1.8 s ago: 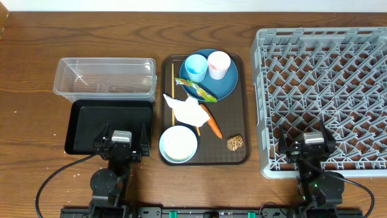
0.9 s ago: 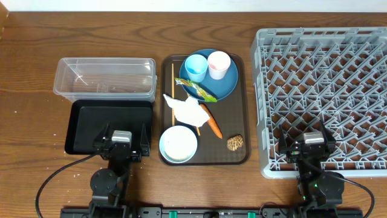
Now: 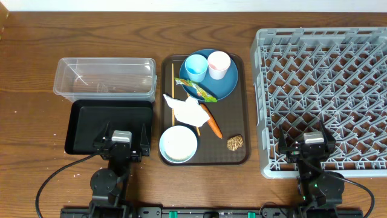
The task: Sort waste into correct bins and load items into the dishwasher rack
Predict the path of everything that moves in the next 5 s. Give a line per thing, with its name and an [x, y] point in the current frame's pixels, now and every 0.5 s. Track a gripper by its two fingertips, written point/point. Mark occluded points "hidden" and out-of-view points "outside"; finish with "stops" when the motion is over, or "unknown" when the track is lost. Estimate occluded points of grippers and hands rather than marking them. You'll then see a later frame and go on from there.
left gripper: [109, 122]/[144, 124] [109, 122]/[144, 124] [108, 123]/[144, 124] [108, 124]/[144, 124] [104, 121]/[142, 121] [113, 111]/[142, 116] [151, 94]/[151, 113] [167, 84]/[161, 101] [144, 64]/[150, 85] [170, 72]/[175, 90] [191, 82]/[194, 98]

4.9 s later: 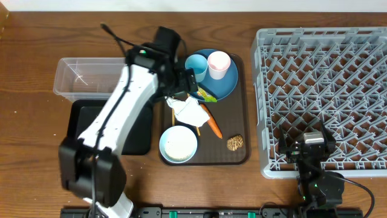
crumpled white napkin: [188, 111] [188, 111] [188, 111] [188, 111] [188, 110] [188, 107] [188, 104] [183, 101] [166, 98] [143, 90] [129, 74]
left gripper: [192, 79]/[195, 95] [186, 94]/[192, 108] [186, 98]/[191, 111] [187, 100]/[191, 111] [188, 101]/[191, 110] [188, 100]/[190, 107] [188, 99]/[190, 103] [183, 96]/[185, 100] [166, 93]/[168, 97] [143, 85]/[145, 88] [130, 69]/[132, 72]

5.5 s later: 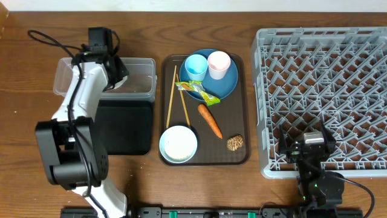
crumpled white napkin: [117, 80] [112, 84] [110, 85] stops
left gripper: [119, 74]/[122, 77] [115, 67]/[122, 78] [127, 57]/[137, 74] [158, 59]/[166, 78] [191, 70]/[195, 89] [203, 77]/[201, 94] [205, 80]/[197, 96] [205, 82]/[195, 97] [204, 83]/[193, 97] [203, 84]/[193, 98] [202, 86]/[193, 99]

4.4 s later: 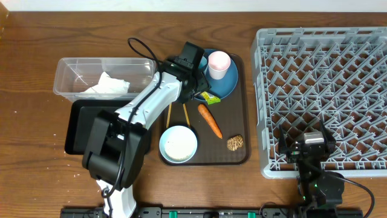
green and yellow wrapper: [198, 91] [199, 92] [199, 92] [199, 92] [200, 91] [198, 91] [197, 92] [197, 91] [180, 81] [141, 71] [121, 72]
left gripper: [203, 84]/[193, 98] [202, 86]/[193, 99] [201, 86]/[193, 100] [202, 86]/[194, 98] [204, 85]/[195, 97] [202, 86]/[195, 97] [201, 89]/[196, 96] [198, 88]/[196, 92] [181, 78]/[179, 81] [141, 68]/[138, 71] [121, 69]/[118, 73]

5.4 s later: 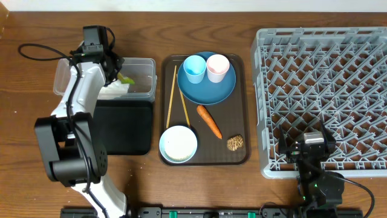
left gripper: [117, 71]/[115, 75] [126, 61]/[113, 81] [115, 73]/[100, 92] [145, 102]/[124, 118] [178, 121]/[156, 129] [197, 131]/[175, 135] [203, 134]/[182, 136] [207, 138]/[187, 138] [214, 143]/[194, 141] [213, 145]/[193, 142] [210, 146]/[191, 142]

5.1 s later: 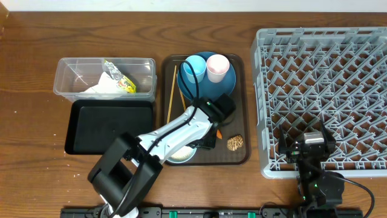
light blue bowl of rice: [178, 144] [178, 144] [178, 144] [178, 144] [178, 144] [178, 144] [177, 144] [175, 144] [172, 139] [167, 131] [133, 115]
left gripper: [210, 146]/[191, 142] [208, 148]/[189, 144] [209, 148]/[190, 144] [208, 148]/[189, 144] [205, 149]/[190, 144] [201, 148]/[192, 145] [196, 147]/[192, 145] [195, 147]/[190, 145] [191, 142]/[187, 140] [187, 134]/[182, 132] [154, 115]/[149, 114]

